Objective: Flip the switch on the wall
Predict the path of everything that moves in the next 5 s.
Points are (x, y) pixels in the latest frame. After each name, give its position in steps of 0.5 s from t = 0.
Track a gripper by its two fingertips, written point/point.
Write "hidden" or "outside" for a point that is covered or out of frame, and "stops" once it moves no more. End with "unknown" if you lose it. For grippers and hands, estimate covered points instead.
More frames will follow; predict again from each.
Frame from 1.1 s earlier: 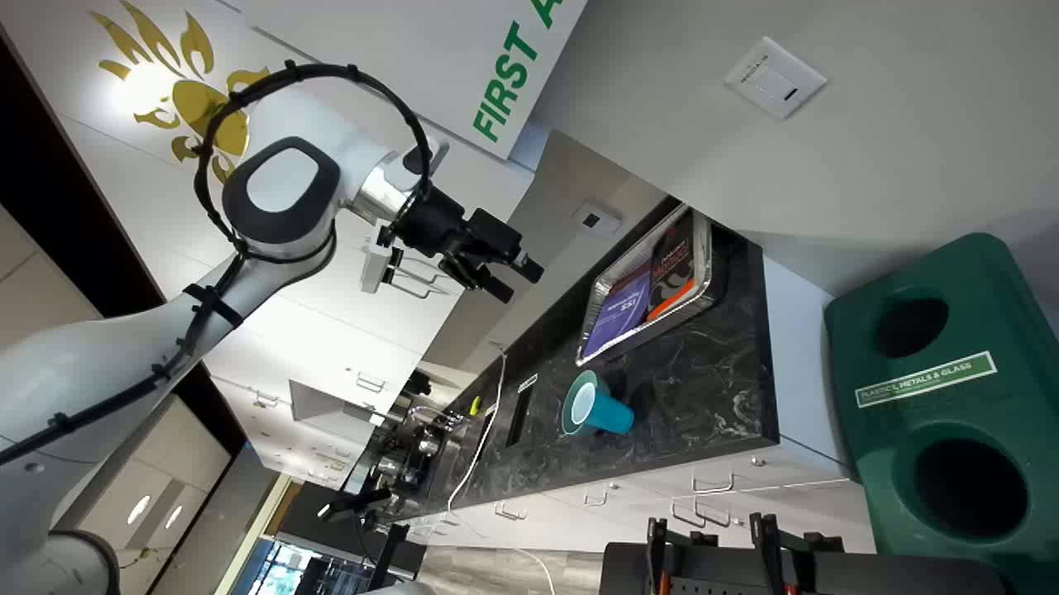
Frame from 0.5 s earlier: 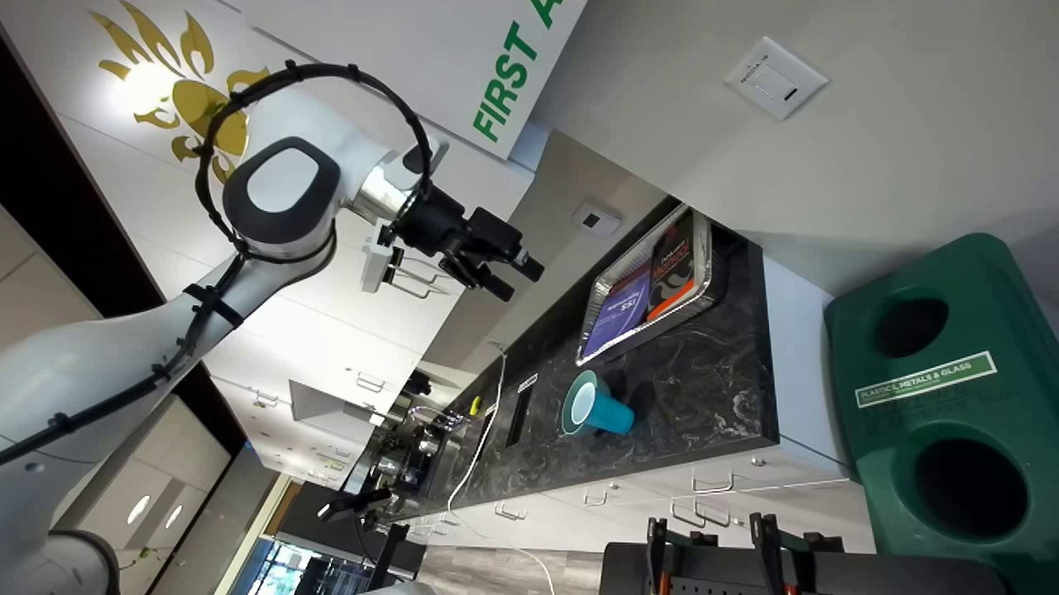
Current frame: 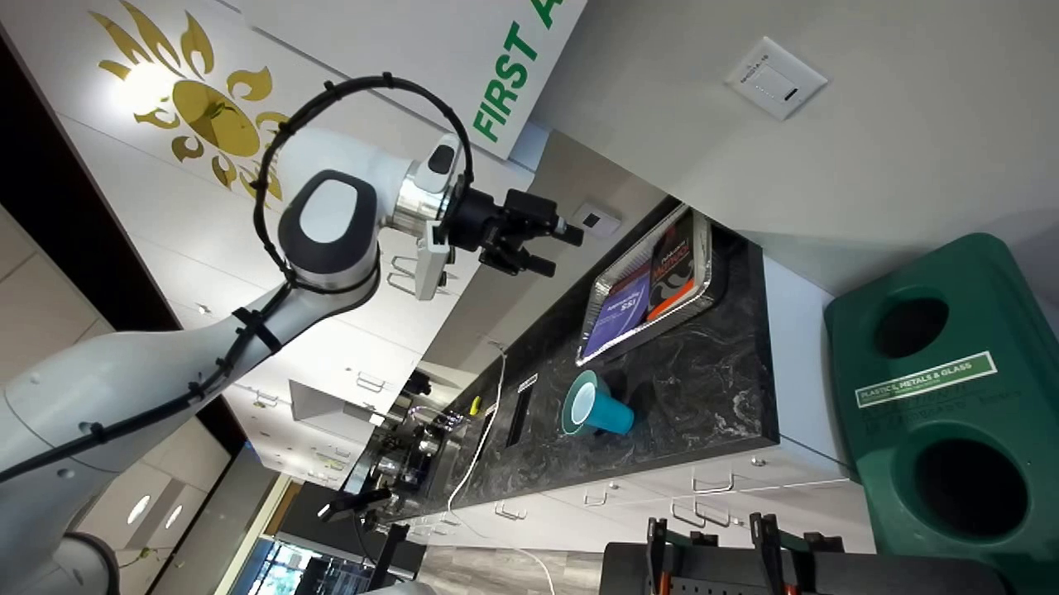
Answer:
gripper: (581, 238)/(555, 269) (622, 221)/(595, 256) (655, 226)/(624, 259) (650, 191)/(626, 232) (683, 163)/(656, 207) (688, 155)/(675, 174) (707, 152)/(706, 153) (729, 146)/(729, 146) (725, 137)/(725, 138) (751, 111)/(750, 111) (766, 102)/(766, 103)

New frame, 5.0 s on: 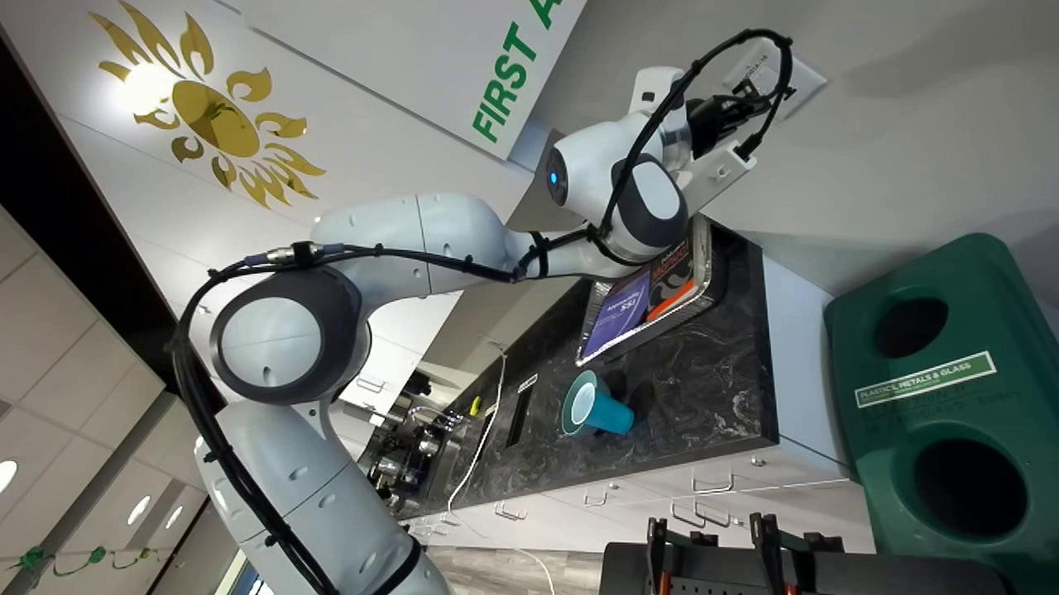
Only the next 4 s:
gripper: (766, 102)/(766, 103) (776, 102)/(775, 102) (777, 94)/(777, 94) (778, 94)/(777, 95) (784, 117)/(784, 117) (784, 120)/(783, 120) (787, 107)/(787, 107) stops

